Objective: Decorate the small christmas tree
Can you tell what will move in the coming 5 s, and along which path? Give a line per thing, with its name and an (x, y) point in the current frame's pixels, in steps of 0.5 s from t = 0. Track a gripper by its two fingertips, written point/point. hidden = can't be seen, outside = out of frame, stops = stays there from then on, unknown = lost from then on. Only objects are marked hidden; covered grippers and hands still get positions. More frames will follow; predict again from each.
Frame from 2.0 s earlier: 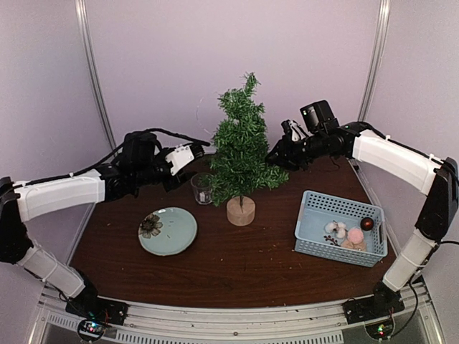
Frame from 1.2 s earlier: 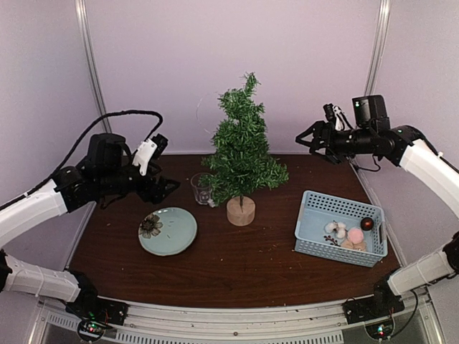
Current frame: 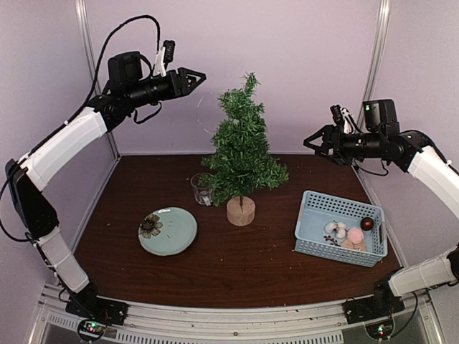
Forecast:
thin wire string lights: (212, 146) (214, 146) (214, 146) (214, 147) (214, 146) (218, 147) (226, 150) (225, 157) (222, 159) (214, 158) (214, 158)
robot's left gripper: (197, 81)/(206, 78) (217, 93)/(218, 92) (200, 89)/(203, 86) (206, 88)/(207, 84) (215, 94)/(216, 93) (221, 95)/(221, 95) (222, 113)/(222, 113) (221, 133)/(221, 133) (216, 126)/(220, 123) (194, 119)/(203, 111) (147, 135)/(165, 131)
robot's right gripper: (305, 143)/(315, 152) (304, 144)/(315, 154) (304, 146)/(314, 155) (303, 147)/(314, 156) (303, 147)/(314, 156) (302, 148)/(313, 157) (301, 150)/(312, 160) (301, 150)/(312, 160) (301, 151)/(312, 160) (307, 152)/(319, 161) (338, 175)/(352, 183)

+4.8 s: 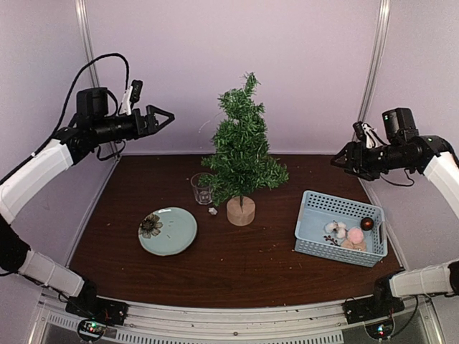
pink pom-pom ornament: (355, 235) (355, 235) (355, 235) (355, 235) (355, 235) (355, 234) (351, 222) (330, 215) (292, 235) (252, 261) (239, 266)
robot's left gripper: (159, 124)/(174, 118) (144, 167)/(164, 164) (149, 169)/(168, 166) (150, 168)/(169, 165) (152, 168)/(171, 165) (153, 168)/(172, 166) (153, 166)/(172, 163) (178, 165)/(193, 182) (209, 211)/(218, 235) (189, 222)/(199, 243) (196, 239)/(201, 260)
robot's right gripper: (331, 162)/(345, 170) (351, 204)/(366, 209) (355, 228)/(368, 231) (364, 230)/(371, 232) (361, 231)/(366, 233) (361, 232)/(361, 232) (359, 216)/(359, 216) (337, 210)/(337, 210) (296, 224)/(296, 224) (246, 260)/(246, 260) (232, 257)/(243, 246)

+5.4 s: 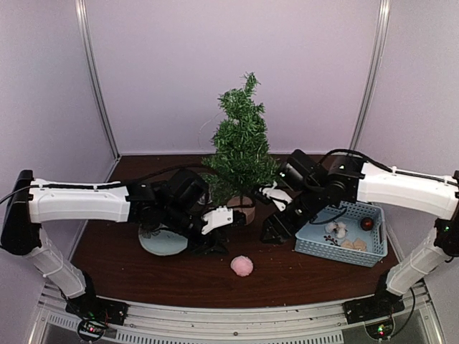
pink pom-pom ornament: (242, 266) (242, 266) (242, 266) (240, 265) (246, 250) (253, 235) (258, 226) (260, 228) (263, 226) (264, 223) (267, 216)
robot's left gripper: (227, 243)/(227, 254) (256, 256)/(255, 261) (252, 264)/(251, 265) (250, 263)/(250, 263) (249, 241)/(249, 241) (257, 225)/(257, 225) (262, 219)/(262, 219) (263, 216)/(263, 216) (247, 213)/(248, 217) (254, 217)/(255, 221) (240, 226)/(240, 226)
robot's right gripper: (261, 241)/(275, 231) (297, 226)/(311, 223) (298, 225)/(313, 224) (297, 226)/(311, 225) (281, 233)/(297, 234) (259, 236)/(270, 231) (251, 244)/(259, 234) (254, 233)/(256, 231) (262, 234)/(264, 232) (260, 229)/(262, 226) (264, 223)/(267, 220)

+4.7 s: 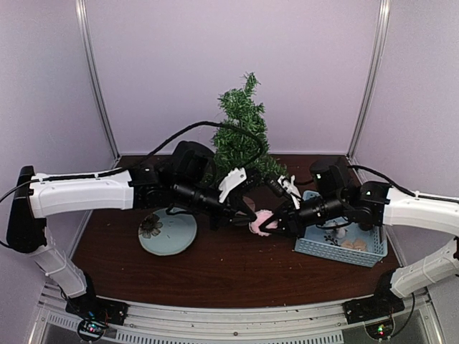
pink pom-pom ornament: (264, 222) (270, 211) (270, 196) (267, 178) (266, 176) (266, 176) (262, 166) (268, 142) (266, 145) (266, 152) (265, 158)
robot's left gripper: (255, 219)/(255, 219) (228, 229)/(231, 236) (226, 219)/(231, 237) (241, 213)/(246, 229) (252, 213)/(257, 224) (255, 214)/(256, 216) (237, 202)/(237, 202) (223, 161)/(223, 161) (224, 164)/(224, 164) (222, 172)/(222, 172) (236, 182)/(236, 182)
robot's right gripper: (260, 229)/(262, 226) (268, 216)/(270, 213) (266, 195)/(268, 193) (263, 182)/(265, 179) (262, 181)/(264, 179) (262, 181)/(264, 179) (257, 171)/(260, 169) (261, 143)/(265, 143) (261, 147)/(266, 146) (260, 159)/(265, 158) (259, 160)/(264, 159)

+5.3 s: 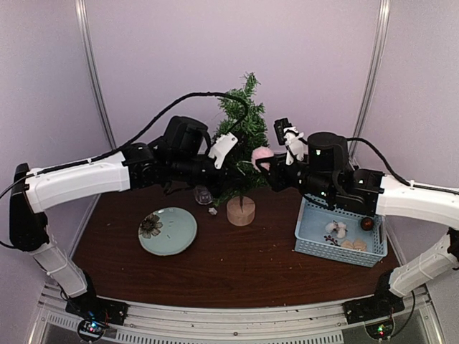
robot's left gripper: (245, 180)/(245, 180) (250, 171)/(250, 171) (245, 159)/(245, 159) (238, 163)/(238, 163) (227, 164)/(227, 164) (224, 167)/(224, 167) (222, 163)/(222, 163) (231, 180)/(231, 180) (243, 174)/(243, 174) (246, 168)/(246, 168) (243, 153)/(243, 153)

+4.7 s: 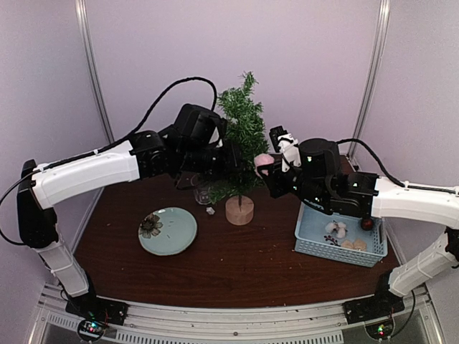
pink pom-pom ornament: (265, 165) (265, 165) (264, 164) (263, 164) (262, 166) (262, 164) (261, 160) (260, 151) (271, 125) (282, 99) (288, 87)
robot's left gripper: (245, 163)/(245, 163) (244, 152)/(244, 152) (227, 154)/(227, 154) (222, 156)/(222, 156) (223, 153)/(223, 153) (213, 154)/(214, 154) (205, 152)/(207, 152) (182, 171)/(190, 177) (204, 170)/(212, 185) (238, 154)/(247, 171) (252, 135)/(261, 145)
robot's right gripper: (259, 169)/(264, 167) (259, 169)/(264, 167) (260, 168)/(265, 166) (259, 168)/(264, 166) (258, 170)/(263, 168) (257, 167)/(262, 165) (256, 164)/(261, 162) (254, 158)/(259, 155) (264, 131)/(268, 128) (277, 97)/(281, 95) (279, 88)/(283, 86)

